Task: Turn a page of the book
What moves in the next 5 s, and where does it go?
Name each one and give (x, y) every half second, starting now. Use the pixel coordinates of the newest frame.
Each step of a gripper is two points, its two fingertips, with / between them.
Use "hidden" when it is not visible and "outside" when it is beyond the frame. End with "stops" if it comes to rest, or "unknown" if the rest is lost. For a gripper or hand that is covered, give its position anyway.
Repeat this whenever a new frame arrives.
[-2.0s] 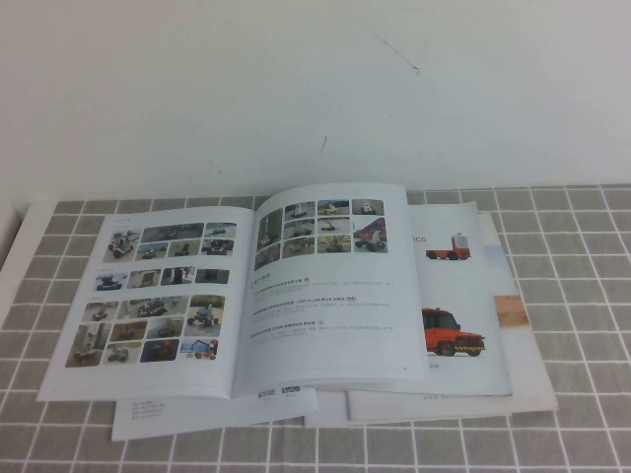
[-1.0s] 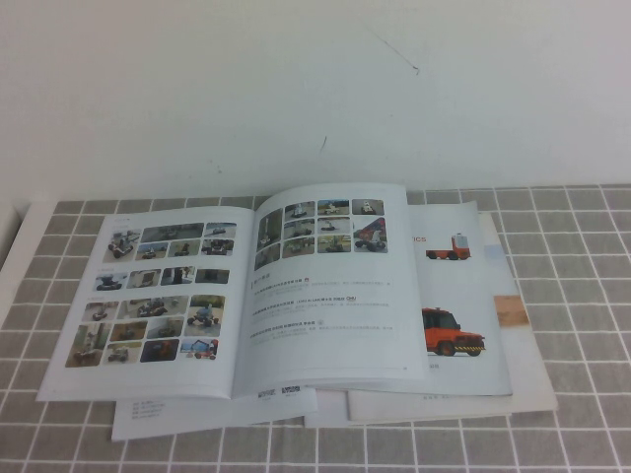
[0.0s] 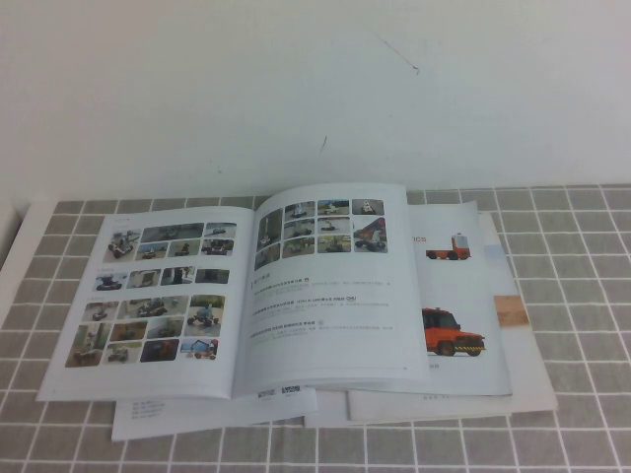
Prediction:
robot's left gripper: outside outside outside outside (53, 311)/(53, 311) (145, 320)/(145, 320) (163, 320)/(163, 320) (170, 296)/(171, 296) (173, 293)/(173, 293) (174, 293)/(174, 293) (180, 300)/(180, 300)
robot's right gripper: outside outside outside outside outside (531, 318)/(531, 318) (440, 311)/(440, 311) (429, 305)/(429, 305) (427, 315)/(427, 315) (423, 298)/(423, 298) (419, 317)/(419, 317)

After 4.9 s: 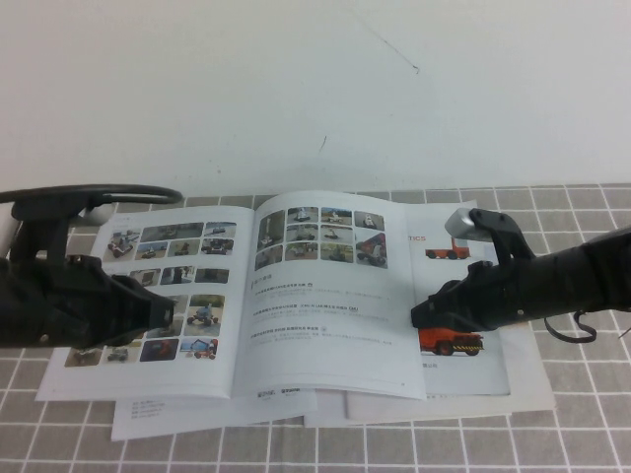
robot's left gripper: (177, 296)/(177, 296) (193, 303)/(193, 303) (245, 278)/(272, 308) (274, 330)/(298, 373) (271, 313)/(296, 355) (268, 296)/(297, 337) (243, 224)/(280, 254) (339, 307)/(362, 350) (365, 332)/(380, 376) (384, 300)/(405, 343) (338, 255)/(361, 294)
robot's right gripper: (420, 317)/(420, 317) (418, 318)/(418, 318) (417, 318)/(417, 318) (417, 318)/(417, 318) (415, 322)/(415, 322) (411, 328)/(411, 328) stops

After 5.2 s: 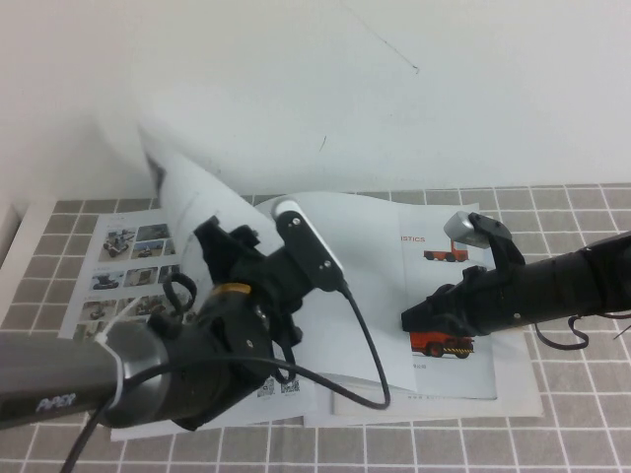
robot's left gripper: (262, 225)/(291, 258) (182, 171)/(213, 198) (187, 181)/(191, 183) (184, 302)/(185, 302) (202, 314)/(202, 314) (174, 161)/(174, 161) (159, 296)/(160, 296) (69, 308)/(69, 308) (90, 336)/(90, 336) (83, 346)/(83, 346) outside
robot's right gripper: (409, 328)/(409, 328) (409, 328)/(409, 328) (408, 328)/(408, 328) (407, 329)/(407, 329) (410, 294)/(410, 294) (478, 142)/(478, 142) outside outside outside outside outside

